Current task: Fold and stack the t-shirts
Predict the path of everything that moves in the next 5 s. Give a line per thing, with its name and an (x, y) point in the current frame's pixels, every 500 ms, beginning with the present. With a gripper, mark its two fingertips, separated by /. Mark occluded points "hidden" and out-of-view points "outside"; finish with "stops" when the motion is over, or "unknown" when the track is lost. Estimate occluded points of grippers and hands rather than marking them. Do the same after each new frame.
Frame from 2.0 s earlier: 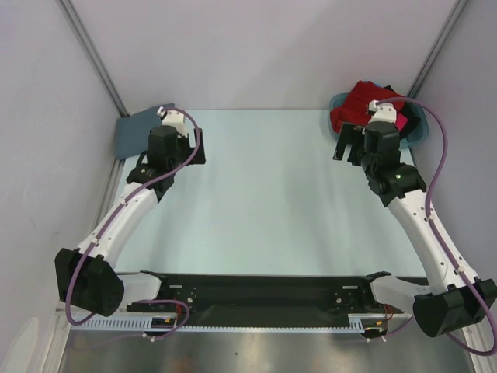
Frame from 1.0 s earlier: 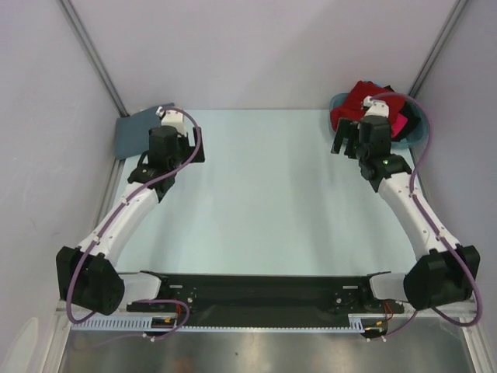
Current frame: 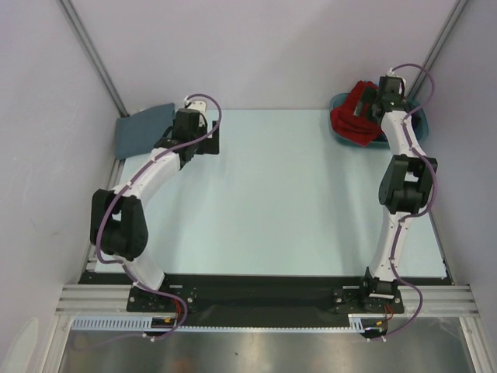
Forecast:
red t-shirt: (365, 111) (365, 111) (365, 111) (365, 111) (365, 111) (363, 113) (359, 119) (343, 143) (324, 178) (326, 152) (289, 177)
robot's left gripper: (190, 144)/(215, 145) (197, 147)/(221, 149) (197, 147)/(221, 149) (198, 149)/(222, 151) (202, 152)/(225, 155) (204, 151)/(227, 153) (205, 146)/(228, 148) (201, 146)/(225, 149) (196, 148)/(221, 151) (198, 149)/(222, 152) (164, 143)/(194, 142)
robot's right gripper: (361, 114)/(383, 123) (369, 121)/(391, 129) (380, 113)/(403, 123) (372, 123)/(392, 133) (384, 126)/(389, 128) (376, 128)/(376, 128) (358, 88)/(358, 88) (350, 89)/(350, 89) (349, 101)/(349, 101) (285, 107)/(285, 107) (220, 208)/(220, 207)

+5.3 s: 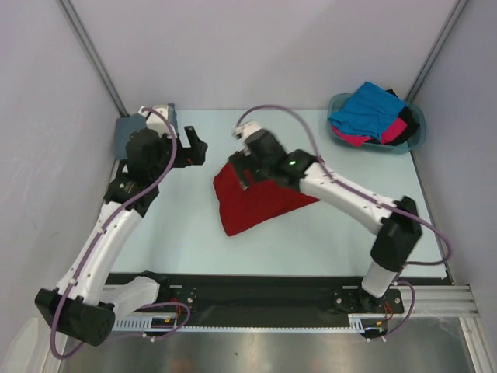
red t-shirt: (265, 194) (265, 194) (265, 194) (265, 194) (265, 194) (284, 185) (312, 187) (321, 185) (321, 197) (323, 213) (324, 225)
robot's left gripper: (178, 145)/(206, 144) (217, 177)/(239, 176) (221, 163)/(243, 162) (225, 163)/(245, 162) (238, 164)/(238, 164) (239, 160)/(239, 160) (235, 155)/(256, 156) (258, 165)/(278, 169) (188, 154)/(213, 145) (173, 156)/(197, 144) (203, 160)/(226, 154)
robot's right gripper: (243, 177)/(264, 164) (306, 143)/(330, 143) (311, 149)/(331, 152) (307, 159)/(326, 162) (314, 162)/(314, 162) (317, 143)/(317, 143) (343, 136)/(343, 136) (317, 129)/(317, 129) (237, 102)/(237, 102) (270, 116)/(270, 116) (352, 148)/(352, 148)

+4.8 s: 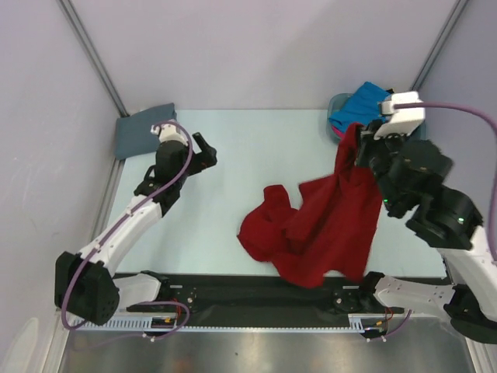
red t-shirt: (324, 223) (324, 229) (325, 235) (325, 235) (317, 217) (301, 202) (275, 219) (267, 237) (271, 238) (268, 228) (266, 221)
robot's left gripper: (190, 159)/(213, 150) (239, 173)/(261, 176) (260, 193)/(280, 198) (283, 202)/(283, 202) (265, 164)/(265, 164) (187, 149)/(187, 149) (106, 177)/(106, 177) (194, 160)/(194, 160) (203, 165)/(203, 165) (193, 147)/(209, 146) (199, 143)/(221, 141)
robot's right gripper: (357, 126)/(357, 126) (368, 163)/(368, 163) (376, 155)/(376, 155) (374, 154)/(374, 154) (379, 154)/(379, 154) (398, 153)/(398, 153) (432, 163)/(432, 163) (360, 170)/(360, 170) (345, 171)/(345, 171) (343, 159)/(353, 161) (326, 130)/(349, 134)

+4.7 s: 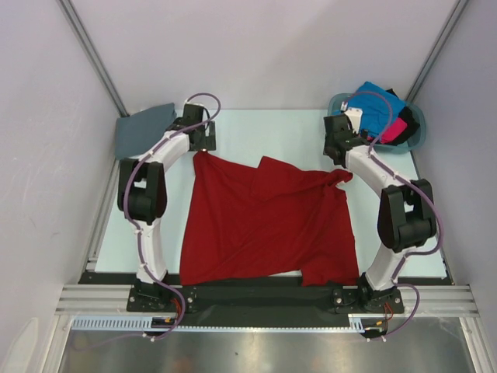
robot's left gripper: (186, 148)/(210, 147) (214, 142)/(235, 140) (221, 158)/(241, 155) (222, 159)/(242, 155) (223, 159)/(242, 156) (223, 159)/(243, 156) (223, 161)/(242, 157) (222, 161)/(242, 158) (222, 161)/(242, 158) (222, 162)/(241, 158) (220, 165)/(239, 162)
robot's right gripper: (337, 150)/(357, 153) (306, 137)/(325, 139) (294, 149)/(311, 152) (289, 165)/(305, 166) (294, 172)/(302, 171) (297, 163)/(298, 163) (308, 138)/(309, 138) (295, 149)/(308, 148) (296, 153)/(296, 153) (305, 143)/(305, 143) (301, 186)/(301, 186)

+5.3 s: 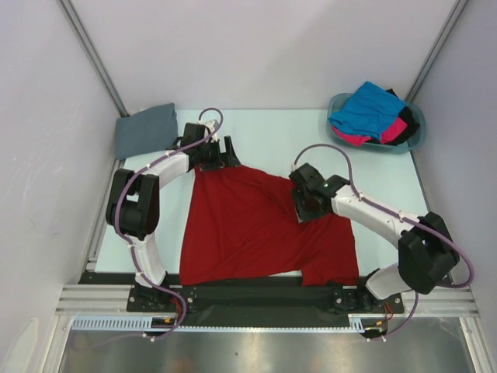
robot's right gripper: (302, 218)/(310, 217) (297, 183)/(307, 182) (301, 184)/(301, 184) (303, 170)/(303, 170) (295, 241)/(309, 238) (311, 187)/(322, 188) (299, 181)/(308, 181) (293, 186)/(301, 185) (303, 188)/(303, 188) (323, 154)/(323, 154) (341, 160)/(341, 160)

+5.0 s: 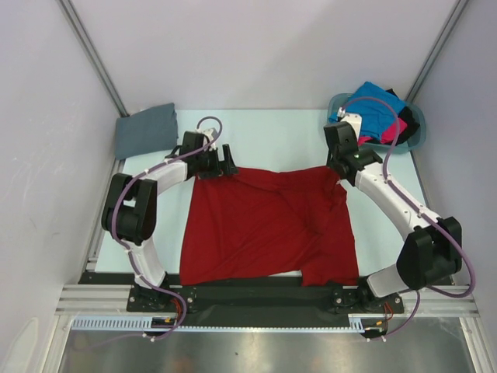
red t-shirt: (267, 223) (268, 222) (274, 216) (276, 211) (276, 211) (275, 211) (275, 211) (275, 211) (275, 210) (275, 210) (266, 197)
robot's left gripper: (218, 175)/(238, 172) (217, 176)/(237, 173) (213, 175)/(233, 172) (203, 162)/(224, 155) (183, 165)/(205, 157) (190, 158)/(209, 148) (196, 165)/(213, 154) (189, 171)/(207, 160) (196, 169)/(199, 168) (194, 166)/(194, 166) (168, 156)/(168, 156)
robot's right gripper: (340, 159)/(340, 159) (353, 158)/(353, 158) (340, 129)/(340, 129) (338, 136)/(338, 136) (336, 138)/(336, 138) (336, 137)/(336, 137) (336, 138)/(336, 138) (336, 137)/(336, 137) (338, 135)/(338, 135) (339, 135)/(339, 135) (344, 135)/(344, 135)

